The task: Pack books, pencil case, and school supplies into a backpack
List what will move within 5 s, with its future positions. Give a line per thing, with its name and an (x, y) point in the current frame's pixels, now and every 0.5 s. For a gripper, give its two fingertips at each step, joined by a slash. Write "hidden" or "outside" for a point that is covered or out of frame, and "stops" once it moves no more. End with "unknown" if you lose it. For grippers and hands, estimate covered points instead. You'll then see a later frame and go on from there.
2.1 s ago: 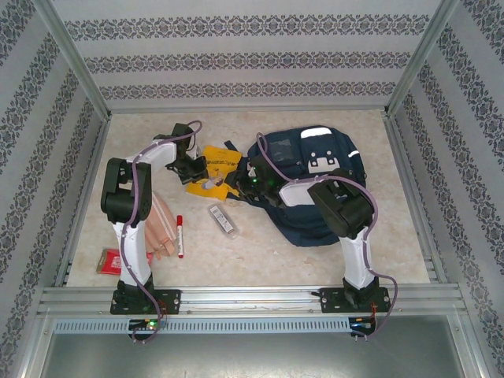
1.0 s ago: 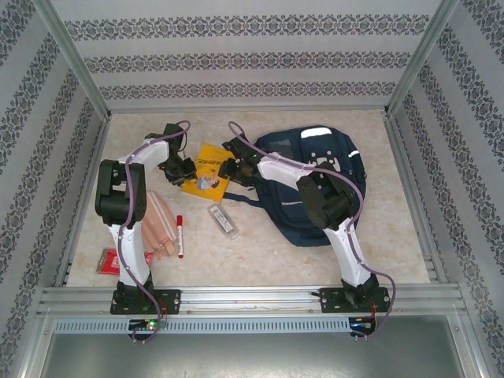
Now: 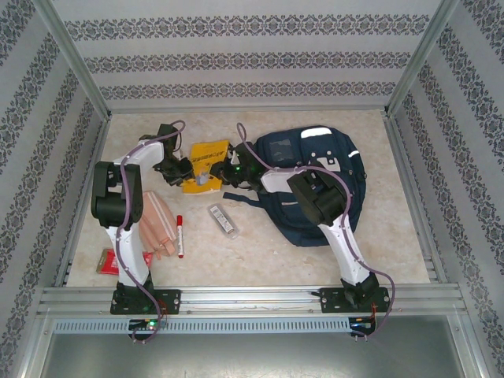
yellow book: (206, 167) (249, 152) (324, 161) (320, 189) (298, 203) (275, 221) (263, 226) (259, 199) (254, 127) (267, 122) (276, 124)
robot's left gripper: (192, 182)/(195, 180) (191, 146)/(201, 143) (259, 198)/(267, 207) (281, 203)/(283, 221) (246, 188)/(246, 230) (256, 204)/(252, 239) (252, 228)/(251, 232) (233, 193)/(234, 195) (228, 136)/(228, 136) (238, 134)/(237, 133) (238, 142)/(238, 142)
robot's right gripper: (207, 172)/(209, 174) (241, 148)/(243, 149) (327, 173)/(330, 173) (324, 201)/(327, 199) (311, 214)/(312, 211) (286, 241)/(286, 238) (279, 234)/(279, 230) (294, 200)/(316, 174) (292, 155)/(300, 162) (271, 144)/(272, 157) (268, 130)/(266, 134)

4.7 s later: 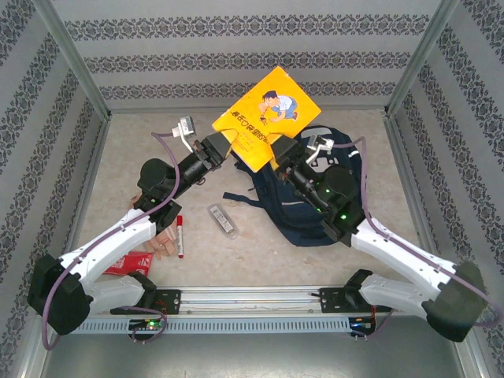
yellow book: (267, 119) (283, 128) (324, 146) (377, 171) (376, 178) (352, 190) (305, 202) (293, 197) (282, 193) (276, 183) (274, 182)
navy backpack: (306, 183) (306, 183) (306, 183) (306, 183) (306, 183) (293, 176) (273, 172) (272, 172) (270, 172) stops
robot's left gripper: (238, 134)/(238, 134) (233, 149)/(231, 147) (244, 190)/(256, 200) (292, 205)/(300, 227) (301, 208)/(303, 217) (282, 179)/(282, 180) (261, 152)/(261, 152) (263, 152)/(263, 153) stops
robot's right gripper: (268, 137)/(267, 147) (264, 132)/(263, 133) (307, 159)/(309, 160) (373, 174)/(377, 176) (367, 181)/(371, 182) (345, 192)/(348, 193) (306, 205)/(307, 206) (289, 216)/(290, 217) (282, 192)/(283, 193) (274, 175)/(275, 177) (276, 170)/(281, 180)

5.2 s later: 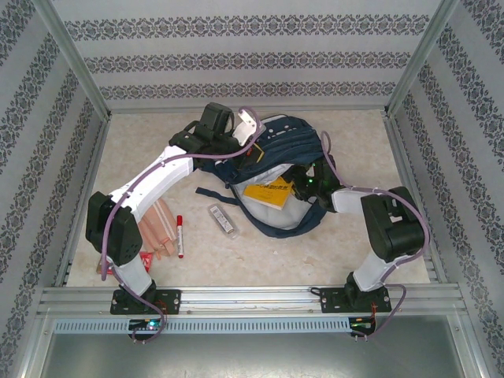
yellow book: (275, 183) (272, 182) (264, 177) (262, 176) (260, 174) (254, 167) hidden hidden hidden hidden hidden
navy backpack: (267, 173) (265, 172) (261, 169) (261, 169) (261, 169) (260, 169) (256, 163) stops
robot's left gripper: (264, 154)/(264, 154) (263, 154)/(263, 155) (261, 154)/(261, 154) (260, 154)/(260, 154) (260, 155)/(260, 155) (260, 155)/(260, 155) (258, 154)/(258, 154) (259, 162)/(259, 162) (256, 162)/(261, 168) (219, 161)/(231, 162) (202, 178)/(216, 170)
robot's right gripper: (279, 173)/(286, 183) (284, 182)/(288, 186) (278, 170)/(281, 172) (278, 176)/(283, 179) (266, 198)/(270, 203) (271, 181)/(273, 184) (272, 162)/(275, 166) (293, 159)/(297, 165) (308, 187)/(319, 190) (284, 196)/(310, 182) (265, 192)/(287, 183)

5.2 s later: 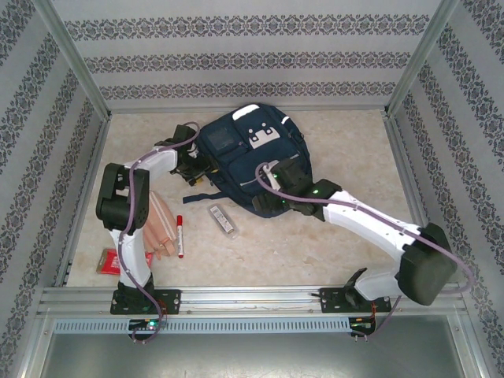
navy backpack: (257, 160) (258, 160) (257, 153) (266, 155) (273, 157) (273, 157) (272, 157) (270, 156) (273, 156) stops
robot's left gripper: (206, 179)/(218, 170) (216, 170)/(216, 170) (230, 184)/(231, 184) (245, 188)/(245, 188) (250, 189)/(250, 189) (251, 187)/(251, 187) (248, 183)/(248, 183) (245, 182)/(245, 182) (250, 182)/(250, 181) stops
robot's right gripper: (257, 201)/(278, 190) (259, 207)/(273, 194) (280, 184)/(299, 178) (247, 215)/(256, 204) (244, 203)/(253, 195) (252, 192)/(253, 191) (268, 193)/(269, 193) (250, 199)/(258, 192) (246, 201)/(256, 193) (246, 191)/(254, 185) (250, 187)/(251, 186)

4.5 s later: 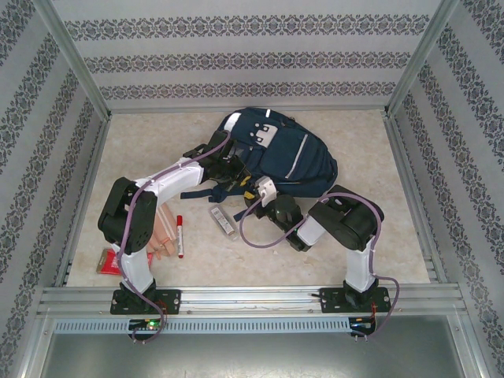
robot's right gripper: (246, 191)/(254, 185) (250, 187)/(251, 186) (252, 191)/(252, 191) (263, 188)/(264, 188) (264, 191)/(264, 190) (241, 197)/(251, 188) (243, 190)/(249, 186) (244, 199)/(248, 197) (241, 198)/(253, 191) (243, 196)/(257, 189) (245, 192)/(253, 187)

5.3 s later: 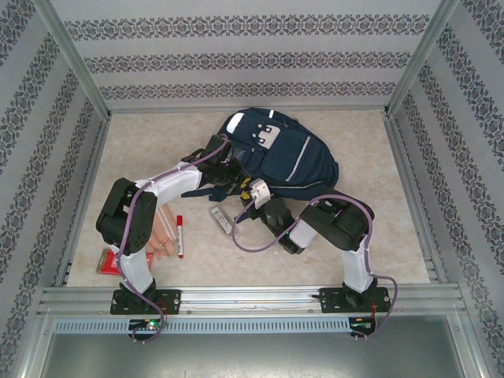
robot's left gripper: (251, 182)/(252, 182) (251, 182)/(252, 182) (253, 183)/(253, 183) (253, 185)/(253, 185) (243, 181)/(243, 181) (236, 171)/(236, 171) (226, 157)/(234, 151) (238, 188)/(249, 179) (247, 196)/(252, 193) (249, 201)/(252, 199) (245, 191)/(246, 191)
robot's right gripper: (243, 191)/(251, 187) (247, 188)/(249, 187) (252, 190)/(253, 190) (265, 193)/(265, 193) (287, 201)/(287, 201) (292, 205)/(292, 205) (267, 207)/(267, 207) (257, 211)/(257, 211) (258, 211)/(258, 211) (258, 211)/(258, 211) (269, 211)/(269, 211)

